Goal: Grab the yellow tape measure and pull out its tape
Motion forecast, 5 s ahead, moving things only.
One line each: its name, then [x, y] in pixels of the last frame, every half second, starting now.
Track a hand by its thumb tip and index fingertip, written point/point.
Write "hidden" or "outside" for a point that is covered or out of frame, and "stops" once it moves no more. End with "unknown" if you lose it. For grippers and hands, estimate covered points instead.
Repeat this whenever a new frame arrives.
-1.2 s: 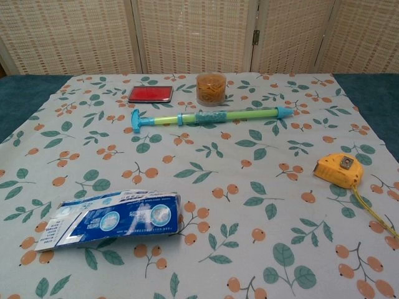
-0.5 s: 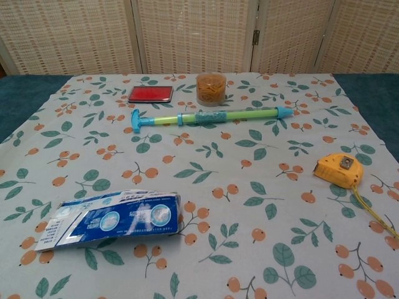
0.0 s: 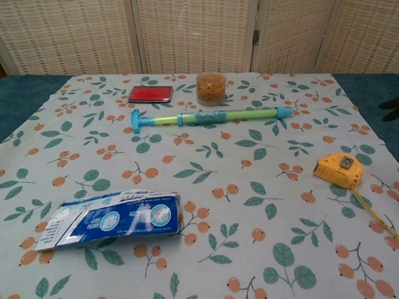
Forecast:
yellow tape measure: [339, 170] [339, 170] [341, 170] [346, 169] [344, 168] [334, 154] [275, 122] [208, 106] [182, 96] stops
left robot hand: outside outside outside outside outside outside [37, 93]/[56, 35] [104, 83]/[121, 22] [151, 87]/[169, 26] [165, 88]/[182, 31] [165, 89]/[180, 37]
right robot hand: [398, 161]/[379, 107] [356, 178]/[335, 124] [342, 181]/[322, 132] [356, 184]/[333, 138] [351, 183]/[329, 151] [338, 169]/[322, 140] [278, 137]/[268, 106] [208, 120]/[206, 89] [180, 111]/[182, 79] stops

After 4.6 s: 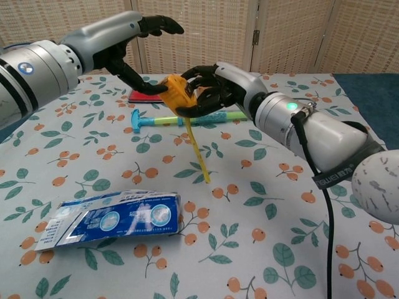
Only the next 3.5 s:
yellow tape measure: [178, 95] [179, 96] [178, 99] [177, 101] [179, 98] [182, 97] [205, 100] [244, 109]
left robot hand: [167, 88]/[183, 32] [165, 89]/[179, 38] [164, 82]/[172, 48] [159, 75]/[165, 59] [161, 77]/[161, 70] [156, 67]/[154, 64] [130, 55]/[128, 52] [86, 45]/[83, 42]
right robot hand: [176, 110]/[178, 79] [177, 111]/[180, 80] [177, 114]/[180, 83] [177, 116]/[180, 85] [178, 112]/[181, 83] [182, 111]/[186, 83] [210, 115]/[210, 87] [259, 128]/[254, 98]

